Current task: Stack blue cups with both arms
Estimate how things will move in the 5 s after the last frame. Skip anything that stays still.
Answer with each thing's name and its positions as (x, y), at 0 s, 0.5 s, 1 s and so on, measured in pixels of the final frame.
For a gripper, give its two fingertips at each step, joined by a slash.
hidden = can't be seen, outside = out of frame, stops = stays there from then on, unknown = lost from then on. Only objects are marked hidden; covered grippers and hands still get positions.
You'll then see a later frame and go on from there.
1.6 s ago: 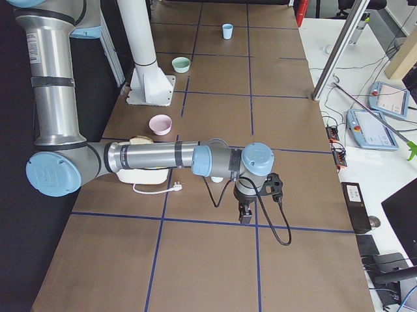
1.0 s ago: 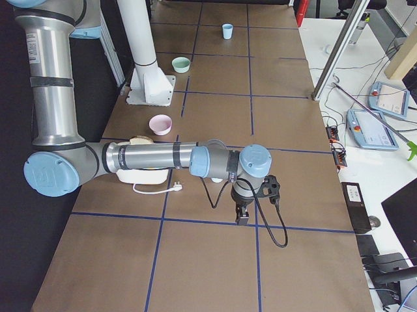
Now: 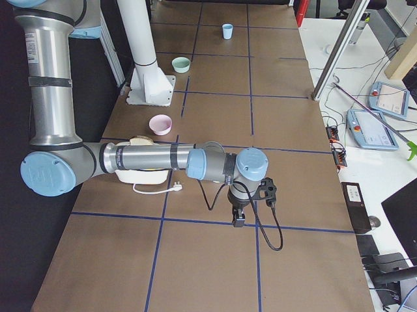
light blue cup: (227, 31) (227, 31) (227, 31) (227, 31) (227, 31) (230, 32) (232, 32) (234, 45) (233, 70) (231, 79) (229, 83)
robot's left gripper: outside outside/(228, 0) (228, 12)/(228, 17) (226, 18)/(226, 23) (226, 21)/(226, 27) (225, 25)/(225, 30) (226, 29)/(226, 30) (236, 36)/(236, 36) (230, 67)/(230, 67) (226, 82)/(226, 83) (223, 85)/(223, 85)
robot's right gripper: (233, 199)/(235, 222) (232, 199)/(234, 222) (231, 197)/(233, 220) (231, 194)/(233, 217) (230, 193)/(232, 215) (229, 191)/(232, 213) (230, 190)/(232, 213) (230, 189)/(233, 211) (231, 186)/(234, 208) stops

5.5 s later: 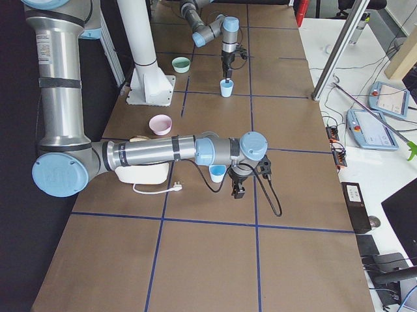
light blue cup: (217, 173) (217, 173) (217, 173) (217, 173) (217, 172) (228, 135) (228, 106) (228, 77) stops
robot's left gripper: (224, 78)/(226, 83) (229, 71)/(232, 78) (230, 70)/(233, 77) (229, 70)/(233, 76) (230, 67)/(233, 73) (231, 60)/(235, 66) (231, 57)/(235, 62) (234, 52)/(238, 57) stops
robot's right gripper: (230, 173)/(234, 194) (225, 168)/(228, 186) (219, 169)/(222, 187) (216, 171)/(218, 188) (217, 174)/(218, 180) (228, 139)/(228, 140) (228, 95)/(228, 96) (227, 80)/(227, 80) stops

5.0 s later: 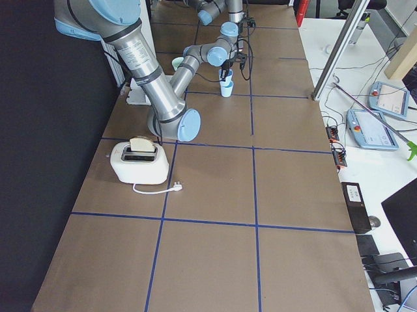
light blue cup: (225, 77) (226, 83) stops
robot's left gripper: (235, 51)/(239, 56) (234, 51)/(239, 56) (234, 51)/(239, 56) (237, 45)/(238, 51) (244, 23)/(242, 29) outside/(245, 4) outside outside outside stops
robot's right gripper: (224, 81)/(224, 81) (226, 80)/(225, 83) (229, 73)/(226, 84) (231, 86)/(229, 100) (235, 120)/(237, 136) (233, 158)/(237, 176) (233, 186)/(238, 208) (233, 193)/(237, 216) stops

